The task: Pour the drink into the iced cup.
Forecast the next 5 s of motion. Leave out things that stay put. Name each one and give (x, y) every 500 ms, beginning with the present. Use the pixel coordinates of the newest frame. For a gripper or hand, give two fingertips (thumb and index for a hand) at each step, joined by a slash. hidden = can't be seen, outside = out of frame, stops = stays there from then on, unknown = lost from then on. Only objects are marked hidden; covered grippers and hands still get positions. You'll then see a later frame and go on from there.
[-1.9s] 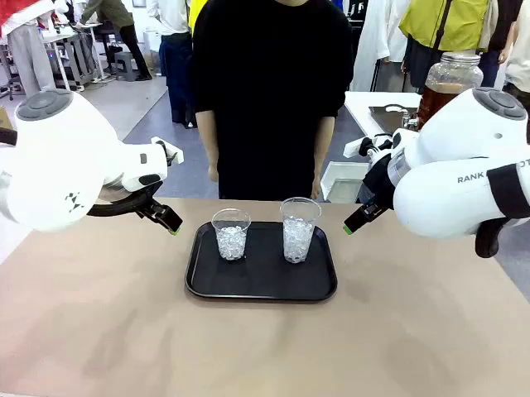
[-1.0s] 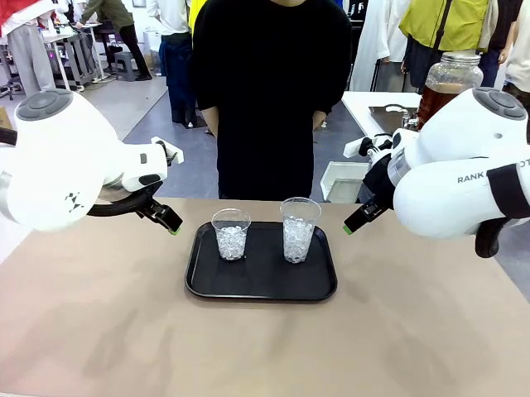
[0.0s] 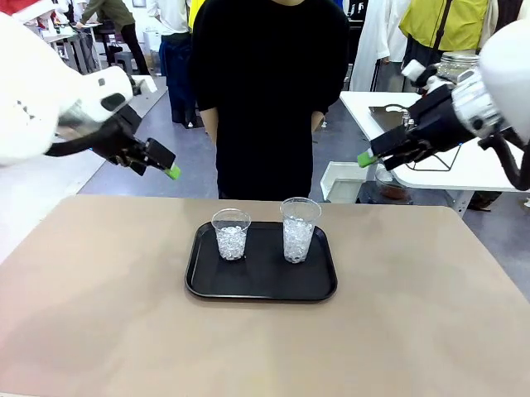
hand on the left: outside (217, 197)/(213, 201) (218, 197)/(214, 202) (219, 197)/(214, 202) (219, 197)/(215, 202) (219, 197)/(215, 202) (219, 197)/(215, 202) (220, 197)/(216, 202) (224, 196)/(220, 199) (232, 196)/(229, 199) (232, 196)/(229, 198)
hand on the right: outside (316, 197)/(319, 200) (316, 198)/(320, 201) (316, 199)/(320, 202) (317, 199)/(321, 203) (319, 199)/(323, 203) (320, 199)/(325, 203) (363, 168)/(369, 171) (319, 153)/(319, 171) (313, 161)/(310, 187) (310, 166)/(306, 195)
robot's left gripper: (176, 173)/(145, 169) (171, 163)/(147, 173) (171, 166)/(148, 176) (164, 158)/(146, 175) (153, 149)/(143, 174) (153, 141)/(151, 170) (149, 136)/(150, 167) stops
robot's right gripper: (386, 167)/(360, 160) (392, 172)/(376, 148) (391, 181)/(375, 159) (385, 185)/(375, 157) (386, 186)/(385, 150) (382, 182)/(387, 145) stops

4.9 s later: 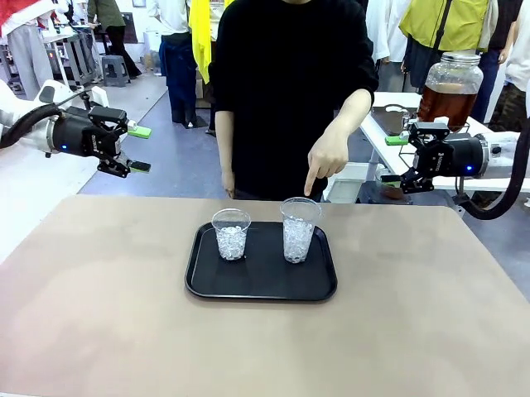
hand on the left: (234, 196)/(231, 198) (225, 196)/(222, 198) (217, 197)/(213, 200) (210, 197)/(206, 201) (206, 198)/(202, 202) stops
hand on the right: (311, 165)/(306, 195) (309, 167)/(306, 196) (308, 167)/(305, 195) (306, 167)/(304, 194) (304, 167)/(302, 195) (303, 168)/(301, 195) (302, 168)/(300, 195) (302, 169)/(300, 196) (301, 169)/(299, 196) (311, 155)/(309, 175) (315, 173)/(317, 180)
robot's right gripper: (381, 179)/(386, 142) (381, 179)/(386, 142) (381, 173)/(389, 151) (379, 181)/(388, 173) (378, 181)/(388, 173) (366, 187)/(372, 197) (351, 196)/(356, 215) (347, 199)/(353, 218) (347, 201)/(352, 220) (332, 212)/(337, 232) (316, 215)/(320, 235)

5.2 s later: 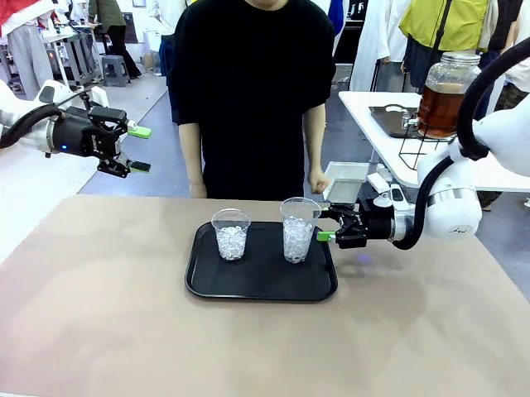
tall clear plastic cup with ice: (298, 231) (298, 231) (298, 231) (298, 231) (297, 230) (298, 219) (298, 197) (298, 176) (298, 167) stops
hand on the right: (313, 190)/(318, 193) (307, 194)/(313, 197) (305, 197)/(311, 201) (304, 198)/(310, 203) (303, 198)/(309, 203) (303, 198)/(309, 203) (305, 198)/(310, 202) (307, 198)/(312, 201) (310, 192)/(315, 195) (285, 130)/(303, 132) (272, 134)/(318, 127)
robot's right gripper: (312, 215)/(316, 236) (306, 217)/(310, 237) (297, 218)/(301, 238) (287, 218)/(290, 238) (284, 221)/(286, 234) (284, 212)/(286, 223) (286, 165)/(288, 175) (283, 158)/(287, 167) stops

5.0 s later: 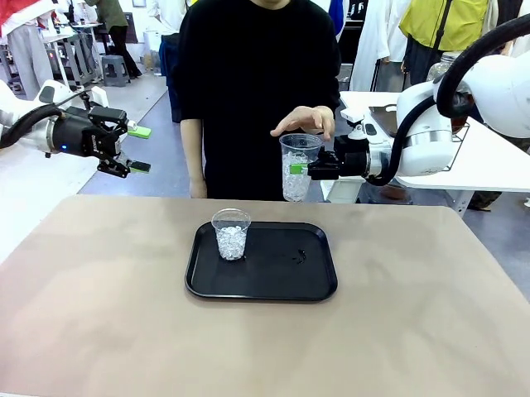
tall clear plastic cup with ice: (298, 167) (298, 167) (298, 167) (298, 167) (298, 167) (299, 168) (297, 168) (295, 168) (296, 163) (299, 156) (312, 148)
hand on the left: (206, 198)/(202, 203) (213, 197)/(209, 201) (227, 196)/(223, 199) (231, 195)/(228, 198) (228, 193)/(225, 198) (222, 193)/(218, 199) (220, 194)/(217, 200) (219, 196)/(215, 201) (228, 191)/(225, 198) (244, 183)/(242, 194) (311, 150)/(315, 156)
hand on the right: (272, 134)/(318, 127) (278, 148)/(317, 151) (278, 148)/(315, 152) (279, 147)/(315, 152) (279, 147)/(314, 152) (280, 148)/(314, 153) (279, 148)/(311, 152) (278, 147)/(307, 151) (280, 143)/(308, 147) (286, 135)/(311, 140) (301, 130)/(327, 135)
robot's right gripper: (284, 159)/(288, 168) (284, 159)/(288, 168) (284, 159)/(288, 168) (284, 159)/(288, 168) (285, 159)/(288, 167) (288, 159)/(292, 170) (319, 166)/(323, 178) (350, 174)/(356, 190) (359, 180)/(365, 199) stops

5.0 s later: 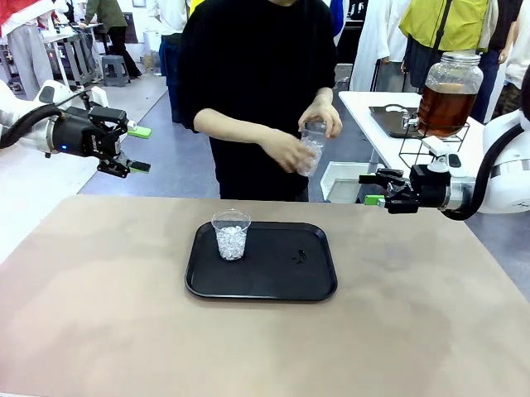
tall clear plastic cup with ice: (312, 148) (352, 131) (371, 127) (381, 140) (389, 142) stops
hand on the left: (311, 150)/(315, 156) (364, 117)/(368, 121) (383, 112)/(386, 115) (398, 117)/(403, 119) (411, 110)/(415, 107) (412, 111)/(416, 107) (413, 112)/(417, 107) (416, 107)/(420, 102) stops
hand on the right: (301, 130)/(327, 135) (336, 111)/(372, 112) (362, 118)/(378, 117) (374, 142)/(387, 131) (386, 144)/(397, 130) (387, 144)/(396, 130) stops

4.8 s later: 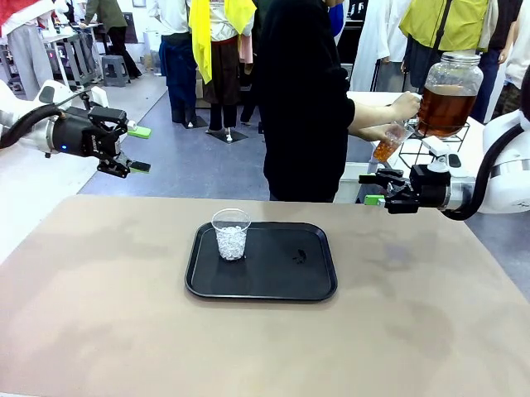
tall clear plastic cup with ice: (392, 141) (392, 141) (390, 141) (388, 141) (384, 117) (380, 93) (390, 97) (399, 100) (405, 102) stops
hand on the left: (416, 107)/(420, 102) (416, 107)/(420, 102) (416, 100)/(421, 100) (416, 94)/(422, 98) (388, 127)/(390, 132) (360, 160)/(359, 167) (333, 175)/(330, 182) (307, 190)/(302, 197) (291, 200)/(286, 207) (292, 201)/(286, 207) (282, 199)/(277, 206)
hand on the right: (390, 142)/(400, 131) (390, 142)/(400, 131) (388, 143)/(399, 131) (387, 143)/(398, 131) (384, 118)/(393, 108) (381, 93)/(387, 85) (391, 98)/(396, 89) (401, 102)/(405, 93) (404, 104)/(404, 94) (385, 103)/(377, 94) outside

